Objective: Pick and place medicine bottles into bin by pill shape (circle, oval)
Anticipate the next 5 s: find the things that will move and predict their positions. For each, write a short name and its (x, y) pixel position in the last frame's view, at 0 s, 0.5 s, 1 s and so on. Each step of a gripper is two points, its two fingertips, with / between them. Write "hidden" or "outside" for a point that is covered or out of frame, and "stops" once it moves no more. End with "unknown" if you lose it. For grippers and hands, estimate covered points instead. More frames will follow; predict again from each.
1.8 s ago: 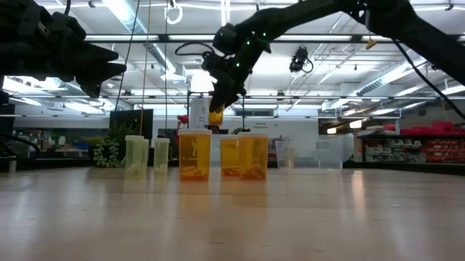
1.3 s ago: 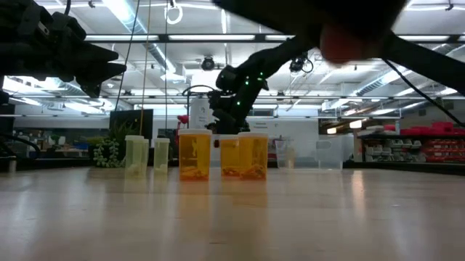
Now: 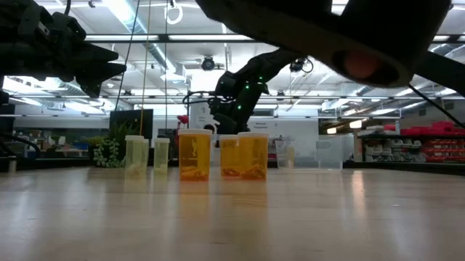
right gripper: (217, 146)/(227, 148) (219, 124)/(228, 126) (210, 99)/(219, 103) (193, 85)/(201, 92) (179, 80)/(185, 87) (194, 103)/(198, 107) (228, 107)/(224, 103) (255, 102)/(251, 100) (294, 114)/(288, 110) (302, 133)/(295, 130) (296, 130)/(288, 125)

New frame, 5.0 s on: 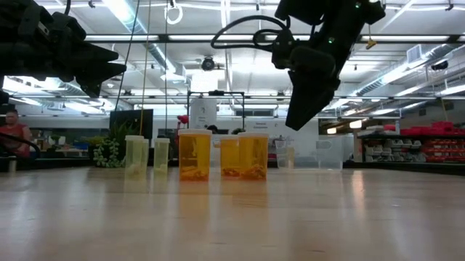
amber pill bottle with white cap: (253, 156) (253, 156) (253, 156) (253, 156) (253, 156) (253, 156) (253, 156) (253, 156) (252, 156) (254, 154) (262, 141)
right gripper: (296, 130)/(288, 125) (295, 130)/(286, 125) (290, 128)/(281, 123) (291, 129)/(282, 124) (294, 136)/(286, 133) (277, 140)/(280, 137) (259, 144)/(273, 141) (244, 147)/(267, 146) (242, 152)/(265, 148) (244, 151)/(266, 145) (254, 141)/(268, 133)

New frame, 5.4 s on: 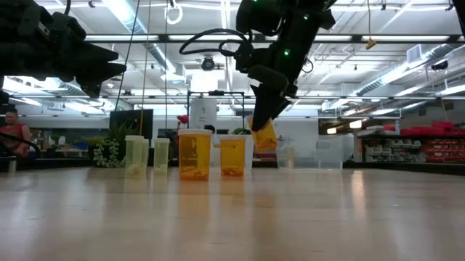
amber pill bottle with white cap: (262, 132) (247, 111) (236, 96) (228, 94) (221, 117) (221, 139) (228, 151) hidden hidden hidden hidden
right gripper: (254, 131)/(266, 124) (240, 110)/(251, 106) (230, 95)/(240, 93) (223, 91)/(232, 91) (216, 114)/(224, 112) (219, 135)/(227, 133) (229, 143)/(236, 141) (228, 137)/(234, 134) (227, 130)/(233, 127) (230, 130)/(234, 127) (239, 140)/(238, 136)

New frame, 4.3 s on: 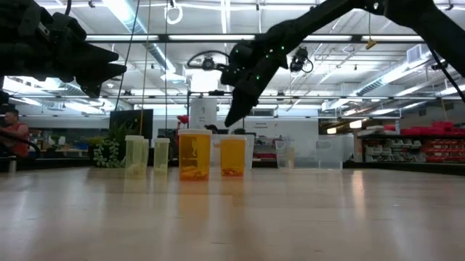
amber pill bottle with white cap: (232, 156) (232, 156) (232, 156) (232, 156) (232, 156) (230, 146) (224, 128) (220, 113) (228, 115) (238, 124) (239, 135)
right gripper: (227, 127)/(232, 123) (235, 136)/(236, 132) (244, 145)/(241, 141) (248, 153)/(243, 148) (236, 154)/(234, 147) (230, 144)/(230, 138) (223, 127)/(225, 123) (218, 113)/(222, 112) (224, 115)/(231, 115) (234, 124)/(242, 122) (235, 133)/(243, 132)

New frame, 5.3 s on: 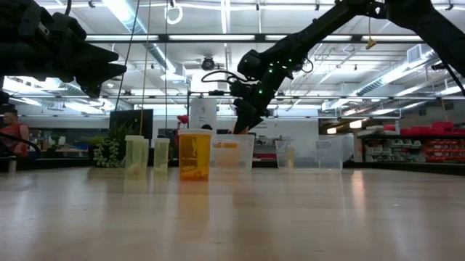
amber pill bottle with white cap: (238, 141) (239, 141) (239, 142) (240, 145) (235, 138) (235, 143) (235, 148) (235, 153) stops
right gripper: (233, 138)/(243, 136) (233, 139)/(244, 138) (233, 140)/(245, 138) (235, 142)/(248, 140) (229, 135)/(242, 133) (228, 141)/(240, 140) (230, 146)/(242, 145) (232, 151)/(245, 149) (230, 149)/(244, 148) (222, 137)/(234, 138) (211, 121)/(220, 124)

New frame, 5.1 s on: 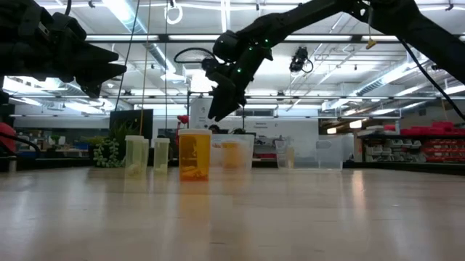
amber pill bottle with white cap: (195, 154) (195, 154) (195, 154) (195, 154) (195, 154) (195, 154) (195, 154) (197, 139) (199, 114) (204, 100) (222, 104)
right gripper: (209, 118)/(217, 121) (196, 102)/(203, 107) (183, 97)/(188, 104) (174, 104)/(178, 112) (174, 117)/(179, 123) (180, 133)/(186, 133) (187, 149)/(193, 144) (189, 133)/(195, 130) (193, 110)/(199, 107) (198, 96)/(206, 96) (216, 102)/(224, 101)

